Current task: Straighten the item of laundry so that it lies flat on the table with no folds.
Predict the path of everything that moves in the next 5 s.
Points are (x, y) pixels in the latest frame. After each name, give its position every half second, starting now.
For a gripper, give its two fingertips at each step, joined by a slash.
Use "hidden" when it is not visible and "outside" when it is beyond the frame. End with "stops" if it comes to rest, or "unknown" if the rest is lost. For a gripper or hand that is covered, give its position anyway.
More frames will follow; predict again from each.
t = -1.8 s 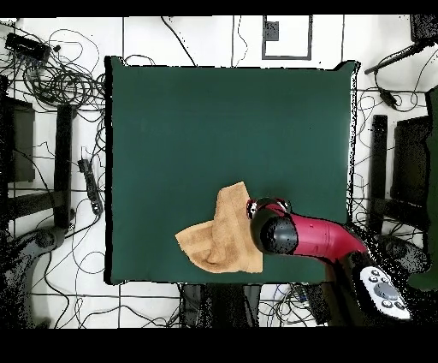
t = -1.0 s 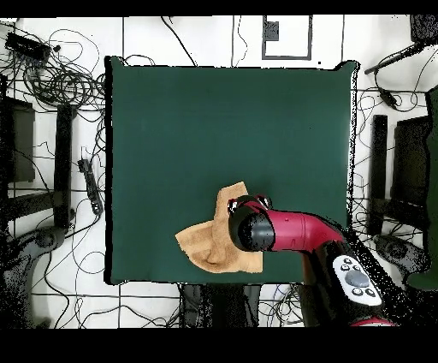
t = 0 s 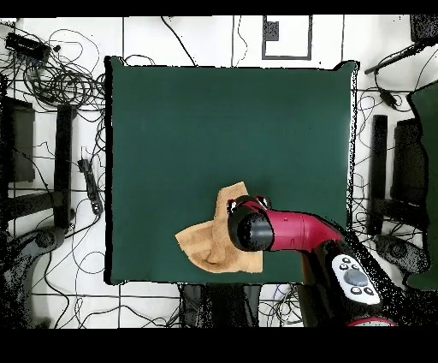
gripper: (239, 200)/(252, 198) (239, 200)/(252, 198) (230, 211)/(242, 209) (228, 211)/(241, 210) (229, 211)/(241, 209) (228, 212)/(241, 210) (227, 215)/(239, 213) (222, 218)/(235, 216) stops

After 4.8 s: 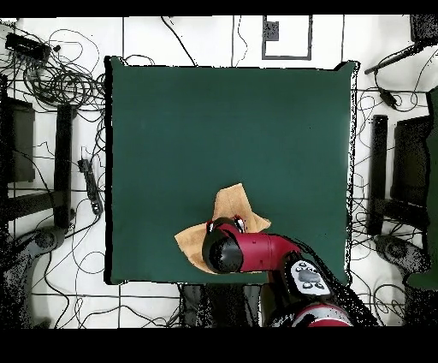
gripper: (220, 220)/(232, 218) (220, 220)/(232, 218) (219, 225)/(232, 223) (219, 225)/(232, 223) (219, 225)/(232, 223) (220, 225)/(232, 223) (219, 225)/(231, 223) (224, 224)/(224, 224) stops

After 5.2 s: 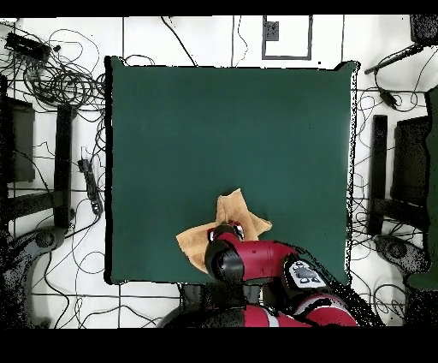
tan towel: (227, 237) (227, 237) (227, 237) (227, 236) (227, 232) (229, 221) (232, 204) (234, 185) (236, 175) (237, 171) (237, 169)
gripper: (225, 224)/(225, 224) (225, 223)/(225, 223) (226, 223)/(226, 223) (226, 222)/(226, 222) (227, 218)/(227, 218) (231, 205)/(231, 205) (235, 186)/(235, 186) (239, 168)/(239, 168) (241, 157)/(241, 157) (240, 156)/(240, 156) (240, 154)/(240, 154)

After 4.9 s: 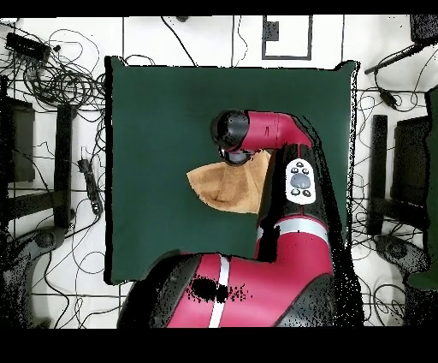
tan towel: (237, 170) (237, 168) (237, 166) (237, 166) (237, 166) (238, 162) (239, 156) (239, 156) (240, 157) (244, 160) (248, 162)
gripper: (240, 154)/(240, 154) (240, 152)/(240, 152) (241, 150)/(241, 150) (241, 150)/(241, 150) (241, 150)/(241, 150) (242, 143)/(242, 143) (242, 139)/(242, 139) (242, 139)/(242, 139) (245, 140)/(245, 140) (252, 142)/(252, 142) (256, 142)/(256, 142)

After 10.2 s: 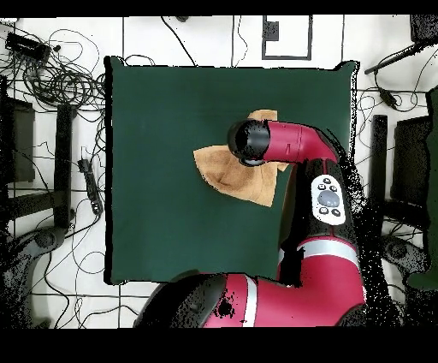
gripper: (255, 142)/(255, 142) (255, 142)/(255, 142) (255, 142)/(255, 142) (254, 143)/(254, 143) (254, 143)/(254, 143) (254, 143)/(254, 143) (254, 143)/(254, 143) (254, 143)/(254, 143) (251, 151)/(251, 151) (249, 159)/(249, 159) (247, 165)/(247, 165)

